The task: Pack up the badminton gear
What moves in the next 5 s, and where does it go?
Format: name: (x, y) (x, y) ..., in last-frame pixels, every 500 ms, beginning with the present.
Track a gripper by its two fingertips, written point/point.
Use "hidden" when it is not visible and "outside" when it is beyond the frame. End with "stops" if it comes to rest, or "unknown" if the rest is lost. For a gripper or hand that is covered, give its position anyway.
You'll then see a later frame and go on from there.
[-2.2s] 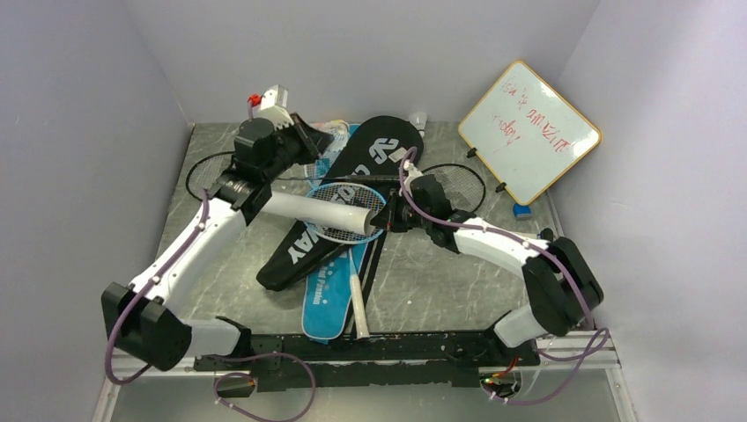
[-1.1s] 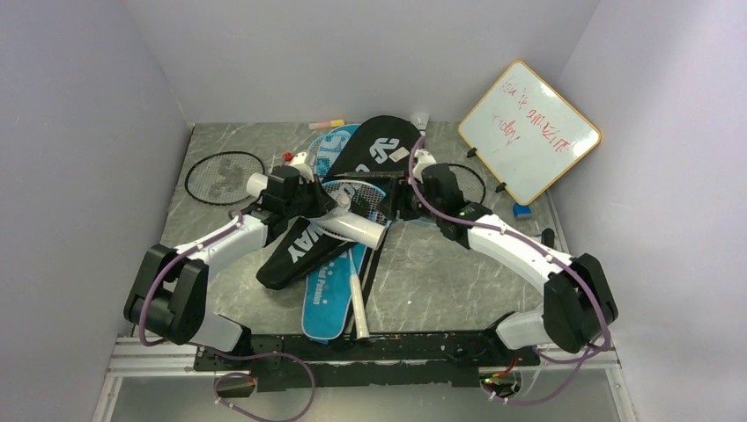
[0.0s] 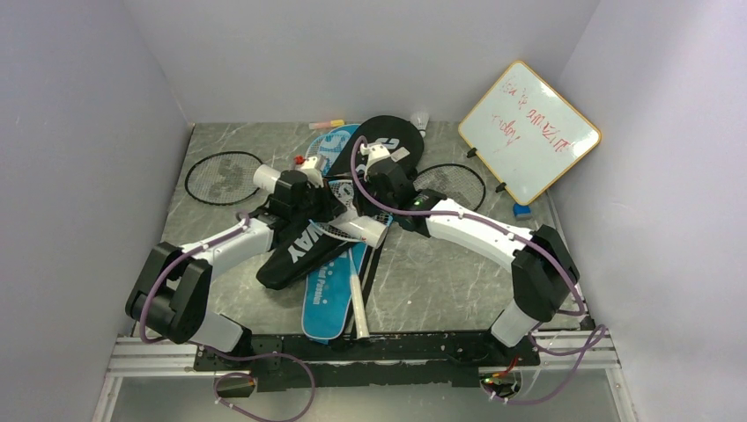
white feather shuttlecock: (349, 211) (359, 205) (407, 194) (418, 212) (421, 217) (418, 218) (401, 214) (386, 211) (382, 210) hidden hidden
robot's left gripper: (346, 208)/(346, 208) (342, 204)/(359, 206) (326, 181)/(353, 199) (364, 183)/(362, 216) (364, 208)/(358, 228) (361, 187)/(360, 211) (357, 191)/(359, 217) (360, 193)/(362, 220) (362, 196)/(364, 222) (359, 200)/(362, 226) (357, 199)/(361, 226)
robot's right gripper: (355, 202)/(366, 198) (368, 198)/(368, 198) (419, 190)/(419, 190) (432, 209)/(433, 209) (436, 218)/(436, 218) (434, 214)/(435, 214) (414, 209)/(414, 209) (399, 203)/(399, 203) (385, 212)/(393, 208) (379, 213)/(394, 209) (367, 208)/(387, 203)

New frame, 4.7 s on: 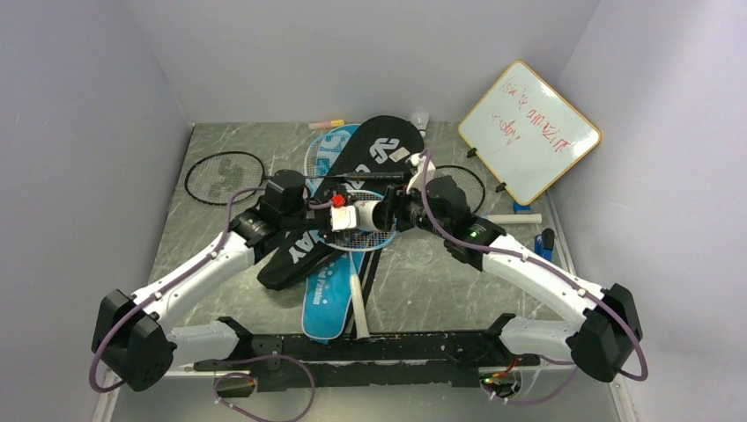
white shuttlecock tube: (320, 216) (315, 211) (312, 207) stops
white feather shuttlecock: (420, 122) (420, 122) (420, 122) (420, 122) (420, 122) (421, 122) (424, 125) (425, 151) (416, 211) (401, 238) (404, 238)
robot's left gripper: (359, 202)/(361, 229) (349, 188)/(357, 213) (325, 174)/(340, 195) (324, 173)/(340, 193) (322, 171)/(338, 190) (319, 168)/(336, 187) (320, 168)/(336, 187) (328, 171)/(343, 190) stops
robot's right gripper: (367, 214)/(383, 209) (375, 193)/(401, 189) (416, 155)/(435, 160) (427, 138)/(440, 142) (422, 138)/(434, 140) (420, 131)/(432, 134) (425, 140)/(433, 142) (425, 160)/(433, 162) (410, 231)/(419, 233) (397, 237)/(417, 239) (403, 214)/(421, 219)

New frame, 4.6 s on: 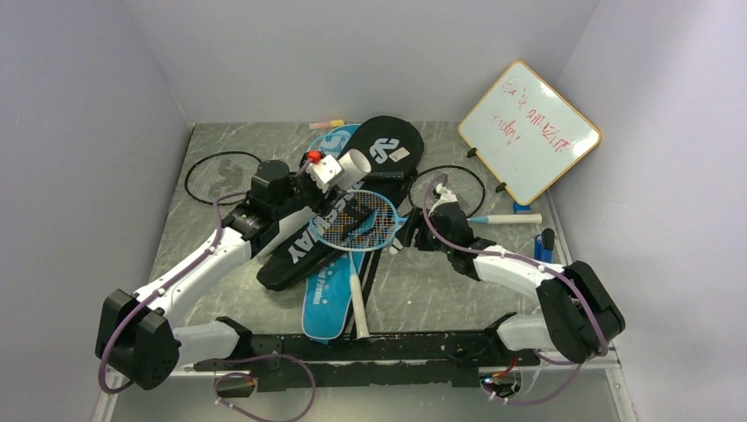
white feather shuttlecock: (398, 242) (406, 236) (413, 231) (413, 233) (414, 226) (413, 184) (396, 166) (378, 179) (373, 182) hidden hidden
robot's left gripper: (330, 172)/(345, 191) (330, 172)/(345, 191) (330, 172)/(345, 191) (330, 172)/(345, 192) (330, 172)/(345, 192) (339, 178)/(351, 200) (349, 189)/(357, 212) (348, 185)/(357, 208) (348, 184)/(357, 208) (347, 187)/(356, 211) (330, 177)/(344, 197)
robot's right gripper: (397, 233)/(416, 235) (410, 213)/(428, 220) (422, 210)/(437, 220) (420, 217)/(429, 223) (429, 217)/(429, 218) (426, 169)/(427, 169) (405, 145)/(405, 145) (386, 167)/(387, 167) (386, 177)/(394, 175) (369, 186)/(379, 182) (395, 199)/(417, 198)

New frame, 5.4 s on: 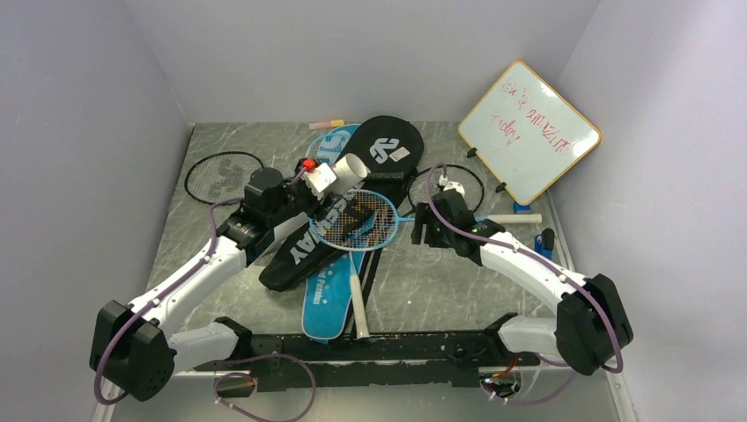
white shuttlecock tube: (310, 207) (310, 207) (310, 207) (313, 209) (316, 210) (319, 211) (322, 212) (325, 213) (327, 214) (326, 214) (321, 221)
clear plastic tube lid: (423, 254) (423, 254) (423, 254) (415, 244) (407, 233) (399, 222) (391, 211) (383, 201) (379, 193) stops
robot's left gripper: (326, 175)/(341, 195) (326, 175)/(341, 195) (326, 175)/(341, 195) (339, 182)/(350, 205) (349, 187)/(357, 211) stops
robot's right gripper: (413, 235)/(438, 237) (415, 251)/(424, 251) (414, 253)/(417, 253) (395, 208)/(396, 208) (375, 178)/(375, 178) (369, 188)/(369, 188) (367, 192)/(368, 192) (367, 196)/(369, 194) (372, 193)/(374, 191) (374, 188)/(376, 187) (375, 187)/(377, 186)

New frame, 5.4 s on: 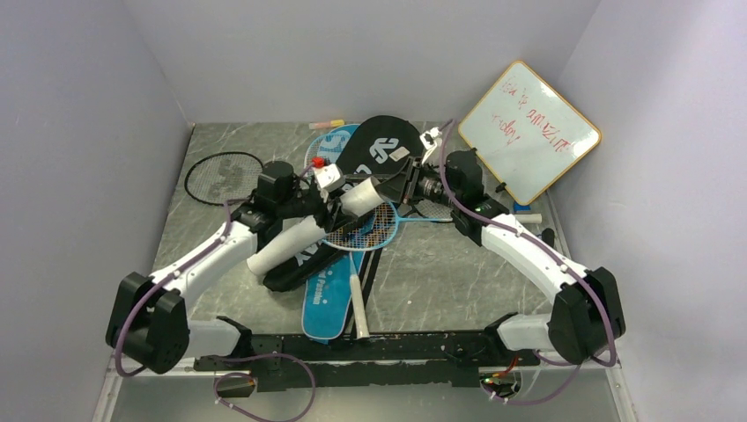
white shuttlecock tube: (316, 227) (307, 225) (299, 221) (294, 215) stops
clear plastic tube lid: (378, 190) (373, 197) (370, 202) (369, 203) (369, 204) hidden (385, 214) (391, 230) (395, 229) (400, 241) (399, 241)
robot's left gripper: (347, 196)/(356, 215) (331, 189)/(345, 204) (325, 181)/(340, 197) (316, 171)/(334, 186) (300, 164)/(321, 177) (301, 163)/(321, 176) (303, 164)/(323, 177) stops
robot's right gripper: (375, 189)/(379, 188) (396, 225)/(402, 226) (391, 226)/(409, 225) (358, 211)/(385, 207) (362, 205)/(387, 201) (364, 204)/(384, 201) (383, 223)/(404, 220) (382, 235)/(410, 232) (385, 231)/(411, 228) (395, 247)/(422, 242) (395, 248)/(416, 244)

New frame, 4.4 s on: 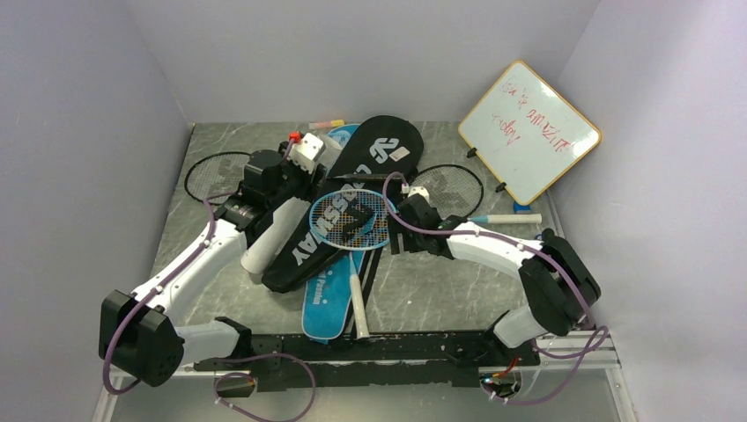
white shuttlecock tube: (291, 209) (292, 209) (299, 218) (309, 232) stops
clear plastic tube lid: (400, 241) (398, 242) (403, 233) (392, 204) (374, 196) (369, 198) (369, 200) (368, 205) (366, 210) stops
robot's left gripper: (305, 164)/(324, 177) (307, 165)/(327, 179) (322, 176)/(339, 190) (341, 203)/(356, 214) (342, 200)/(361, 215) (342, 194)/(362, 209) (343, 189)/(359, 207) (348, 194)/(359, 211) (354, 194)/(361, 210) (356, 199)/(361, 211) (358, 205)/(358, 205)
robot's right gripper: (395, 245)/(423, 240) (395, 248)/(417, 244) (394, 236)/(415, 233) (389, 203)/(404, 205) (369, 195)/(375, 202) (367, 197)/(372, 206) (368, 197)/(373, 207) (368, 202)/(373, 212) (363, 206)/(367, 216) (361, 208)/(365, 219) (359, 208)/(363, 220)

